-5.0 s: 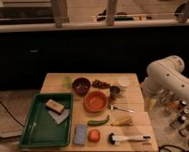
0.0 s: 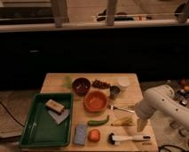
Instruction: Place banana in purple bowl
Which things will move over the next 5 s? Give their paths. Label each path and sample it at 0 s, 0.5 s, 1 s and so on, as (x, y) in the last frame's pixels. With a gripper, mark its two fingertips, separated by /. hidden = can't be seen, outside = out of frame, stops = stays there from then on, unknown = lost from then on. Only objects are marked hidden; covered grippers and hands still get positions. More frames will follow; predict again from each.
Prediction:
robot's right gripper: (139, 131)/(130, 110) (138, 131)/(128, 111) (138, 133)/(127, 112) (137, 134)/(125, 114) (135, 134)/(124, 114) (135, 133)/(124, 114) (135, 132)/(124, 113) (135, 131)/(124, 112) stops

